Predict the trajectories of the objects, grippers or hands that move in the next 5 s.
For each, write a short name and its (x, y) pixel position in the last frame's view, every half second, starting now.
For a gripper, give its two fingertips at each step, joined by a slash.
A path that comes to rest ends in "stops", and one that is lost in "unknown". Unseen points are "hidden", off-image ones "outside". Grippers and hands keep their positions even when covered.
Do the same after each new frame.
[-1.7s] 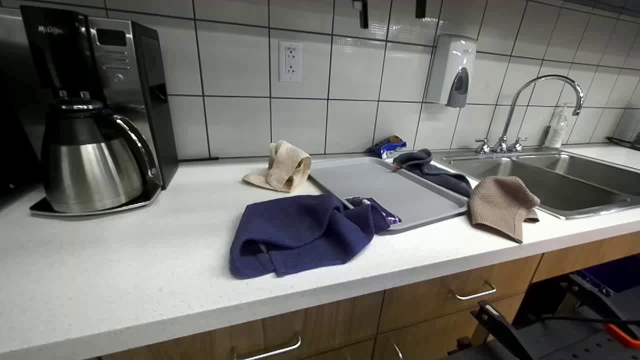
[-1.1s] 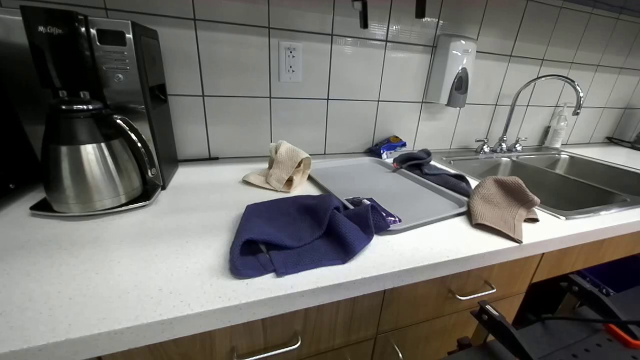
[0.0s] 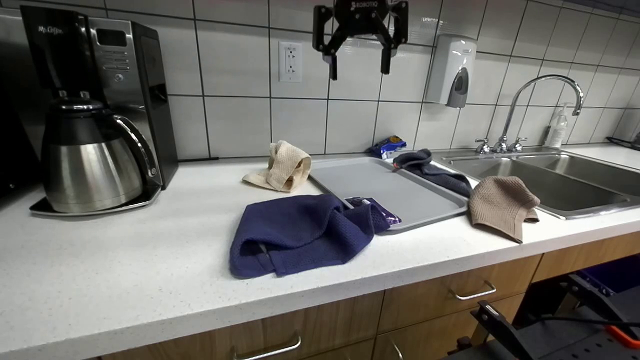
navy blue towel: (302, 234) (302, 234) (302, 234) (302, 234) (302, 234) (302, 234) (302, 235) (302, 235) (303, 233) (303, 229) (301, 209)
gripper: (381, 72)/(335, 78) (364, 102)/(320, 107) (349, 135)/(305, 140) (342, 160)/(299, 167) (340, 181)/(297, 188) (337, 202)/(295, 210) (337, 217)/(297, 227) (334, 222)/(298, 231) (318, 226)/(305, 229) (312, 224)/(309, 225) (305, 194)/(301, 194)

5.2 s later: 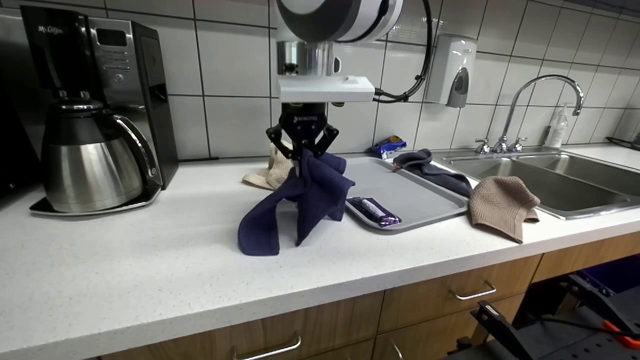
navy blue towel: (300, 198) (325, 170) (349, 142) (382, 128) (415, 127) (428, 147) (431, 161) (432, 174) (430, 177) (423, 191) (421, 198)
gripper: (304, 176)/(300, 176) (317, 146)/(313, 147) (343, 121)/(340, 121) (377, 106)/(373, 106) (409, 106)/(405, 106) (424, 125)/(420, 125) (431, 145)/(427, 145) (436, 158)/(432, 159) (436, 157)/(432, 157) (436, 154)/(422, 156) (437, 140)/(401, 147)

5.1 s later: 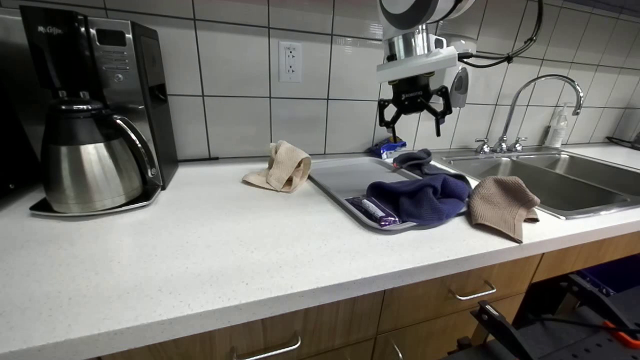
gripper: (436, 136)/(397, 143) (447, 107)/(404, 115) (488, 90)/(438, 100) (512, 87)/(459, 97) (512, 87)/(459, 97) (526, 91)/(475, 99) (536, 105)/(490, 113) (534, 120)/(499, 129) (536, 134)/(514, 143) (528, 144)/(517, 155) (514, 161)/(509, 173)

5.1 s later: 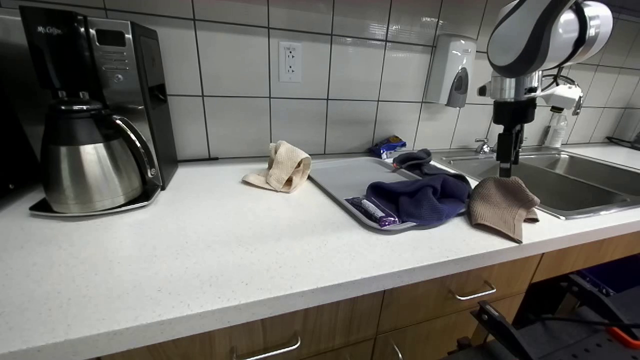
brown cloth: (503, 206) (503, 206) (503, 207) (504, 206) (507, 202) (510, 195) (509, 181) (503, 165) (492, 148) (475, 136) (456, 131)
gripper: (512, 164)/(507, 176) (505, 181)/(502, 194) (503, 193)/(500, 207) (502, 201)/(500, 210) (504, 202)/(503, 205) (507, 196)/(506, 198) (509, 177)/(508, 179) (507, 158)/(506, 160) (496, 139)/(494, 141) (480, 124)/(478, 126) (459, 118)/(458, 120)

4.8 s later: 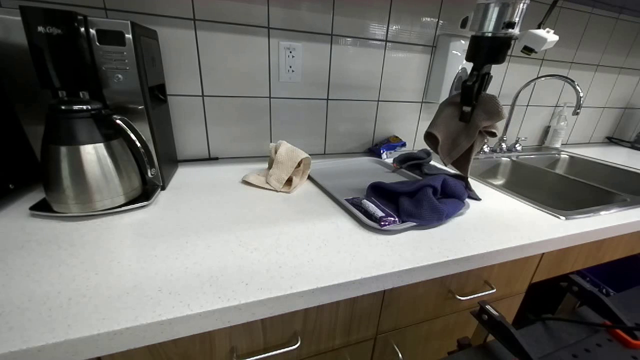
brown cloth: (463, 130) (445, 132) (426, 140) (411, 148) (400, 156) (397, 164) (396, 170) (394, 174) stops
gripper: (467, 120)/(466, 121) (450, 122)/(448, 123) (432, 129)/(430, 130) (415, 139)/(413, 140) (403, 148)/(401, 150) (401, 159)/(398, 161) (404, 172)/(401, 174) (409, 175)/(400, 180) (422, 157)/(403, 167) (433, 149)/(412, 157) (433, 150)/(413, 158)

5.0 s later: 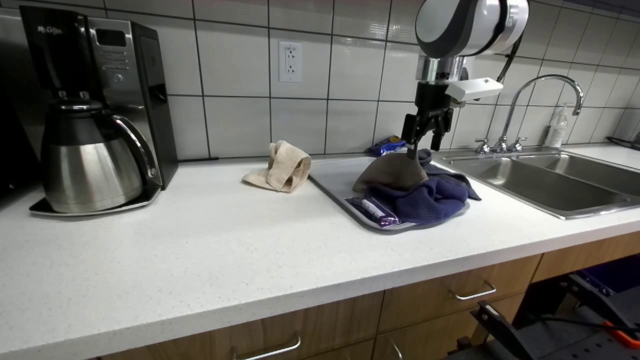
gripper: (433, 150)/(413, 158) (437, 147)/(416, 155) (442, 143)/(420, 148) (442, 143)/(420, 148) (440, 144)/(418, 148) (434, 147)/(413, 152) (429, 154)/(409, 159) (426, 161)/(406, 165) (420, 165)/(408, 168) (416, 166)/(414, 166) (422, 161)/(420, 161)

